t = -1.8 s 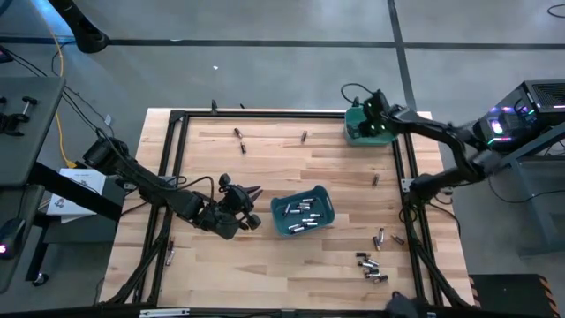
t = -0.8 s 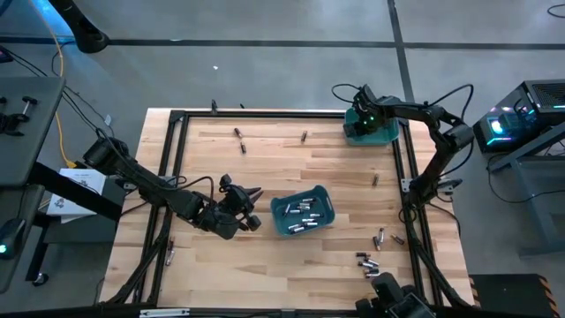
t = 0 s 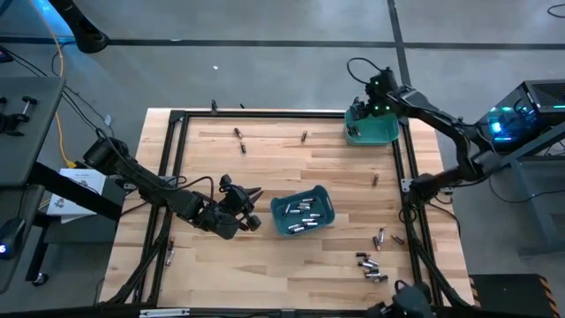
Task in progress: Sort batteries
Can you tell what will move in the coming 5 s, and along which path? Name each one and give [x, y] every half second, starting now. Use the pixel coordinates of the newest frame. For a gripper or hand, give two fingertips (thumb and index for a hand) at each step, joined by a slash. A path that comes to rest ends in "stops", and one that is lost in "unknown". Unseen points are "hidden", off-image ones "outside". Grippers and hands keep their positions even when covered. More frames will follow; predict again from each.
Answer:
robot's right gripper: [357, 111]/[366, 108] [309, 126]/[316, 119] [299, 130]/[310, 124] [299, 138]/[309, 133] [301, 139]/[309, 135] [309, 143]/[309, 143] [337, 127]/[338, 127] [365, 125]/[366, 125] [360, 130]/[362, 130] [365, 125]/[373, 124] [365, 166]/[373, 164]

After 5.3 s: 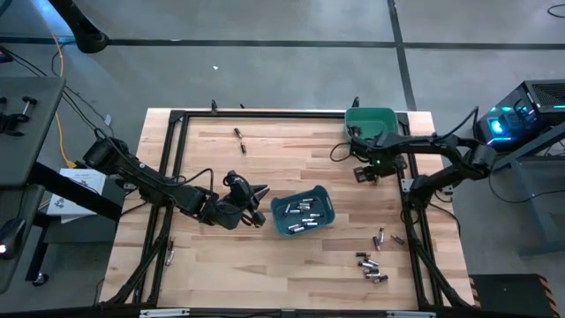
black and copper battery: [375, 180] [375, 180] [375, 180] hidden hidden hidden hidden hidden [360, 130] hidden hidden
robot's left gripper: [268, 186]/[270, 188] [268, 187]/[270, 189] [268, 187]/[270, 190] [269, 187]/[271, 190] [269, 187]/[271, 189] [269, 183]/[271, 186] [269, 184]/[271, 186] [270, 184]/[271, 187] [270, 185]/[272, 187] [254, 160]/[260, 164] [236, 149]/[247, 151]
robot's right gripper: [374, 179]/[383, 176] [371, 180]/[376, 179] [363, 173]/[364, 173] [352, 131]/[353, 131] [361, 112]/[361, 112] [356, 117]/[357, 117] [362, 123]/[363, 123] [363, 127]/[367, 126] [359, 113]/[365, 111] [335, 139]/[340, 134] [327, 174]/[331, 168]

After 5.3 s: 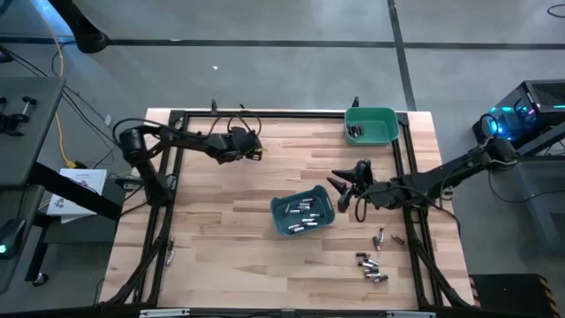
black and copper battery: hidden hidden hidden [295, 146] [303, 166] [302, 169] [302, 168] [307, 151] hidden [370, 131] [369, 131]
robot's left gripper: [239, 146]/[249, 148] [247, 148]/[248, 149] [271, 141]/[272, 142] [298, 147]/[298, 148] [304, 168]/[304, 170] [304, 172]/[304, 174] [304, 171]/[304, 173] [303, 158]/[304, 167] [279, 142]/[285, 150] stops
robot's right gripper: [327, 177]/[331, 171] [324, 186]/[328, 180] [319, 180]/[323, 173] [312, 159]/[313, 149] [312, 173]/[310, 160] [304, 177]/[302, 164] [298, 175]/[297, 170] [306, 150]/[306, 148] [339, 118]/[340, 117] [365, 124]/[367, 123] [363, 128]/[366, 127]

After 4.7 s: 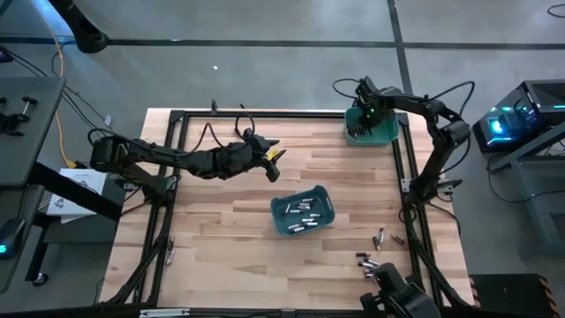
black and copper battery: [237, 133] [237, 133] hidden hidden hidden hidden hidden hidden [285, 125] [297, 137] [309, 149]
human hand on the left: outside outside outside outside outside [202, 303]/[213, 280] [200, 308]/[210, 286] [202, 316]/[211, 302] outside outside outside
robot's left gripper: [280, 142]/[286, 150] [280, 142]/[286, 150] [241, 141]/[249, 145] [243, 136]/[246, 146] [234, 131]/[231, 141] [239, 128]/[234, 136] [236, 134]/[234, 138] [245, 138]/[245, 139] [282, 131]/[283, 132] [314, 155]/[314, 157] [320, 166]/[320, 168]
robot's right gripper: [365, 127]/[367, 127] [363, 128]/[366, 127] [358, 110]/[362, 108] [333, 148]/[335, 144] [326, 175]/[327, 170] [325, 177]/[326, 172] [325, 177]/[326, 173] [329, 192]/[330, 187] [330, 202]/[330, 196] [329, 167]/[332, 154] [314, 168]/[316, 155]

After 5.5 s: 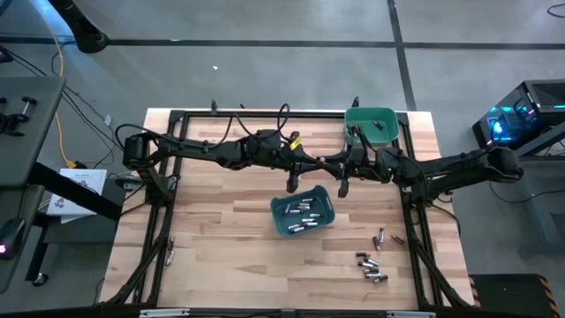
black and copper battery: [320, 162] hidden hidden hidden [364, 131] stops
black and copper battery: [170, 244] [170, 244] [170, 244] [170, 244] [170, 244] [170, 244] [170, 244] [170, 244] [170, 244] [173, 242] [183, 240]
robot's left gripper: [320, 163]/[320, 166] [314, 157]/[315, 167] [314, 163]/[315, 173] [314, 163]/[315, 173] [311, 169]/[312, 179] [246, 191]/[251, 198] [234, 224]/[237, 231] [189, 246]/[192, 258] [168, 241]/[168, 242] [169, 244]/[169, 244] [194, 233]/[194, 234]
robot's right gripper: [316, 162]/[316, 160] [358, 115]/[359, 115] [365, 130]/[366, 130] [361, 129]/[365, 128] [356, 113]/[360, 111] [309, 162]/[310, 156] [304, 208]/[303, 202] stops

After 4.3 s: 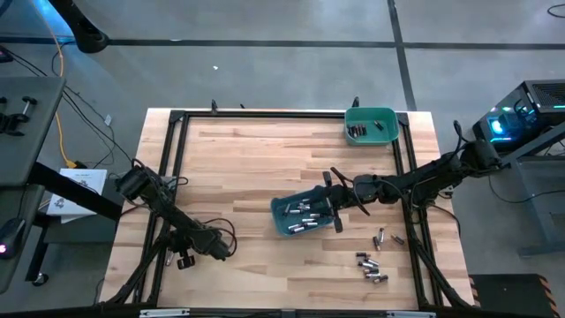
black and copper battery: [170, 244] [177, 240] [186, 239] hidden hidden hidden hidden [266, 190] [279, 189] [284, 188] [284, 188]
robot's left gripper: [168, 243]/[168, 243] [181, 235]/[181, 235] [188, 233]/[196, 238] [201, 231]/[212, 233] [211, 235]/[215, 236] [213, 234]/[215, 235] [230, 205]/[231, 205] [275, 192]/[275, 195] [287, 187]/[287, 189] [287, 189]/[287, 192] [283, 178]/[285, 187]
robot's right gripper: [304, 211]/[303, 205] [304, 210]/[303, 204] [304, 209]/[303, 203] [305, 210]/[304, 204] [305, 210]/[304, 204] [305, 210]/[304, 204] [304, 210]/[304, 204] [303, 206]/[301, 194] [275, 201]/[274, 187] [282, 194]/[281, 186] [287, 181]/[288, 179]

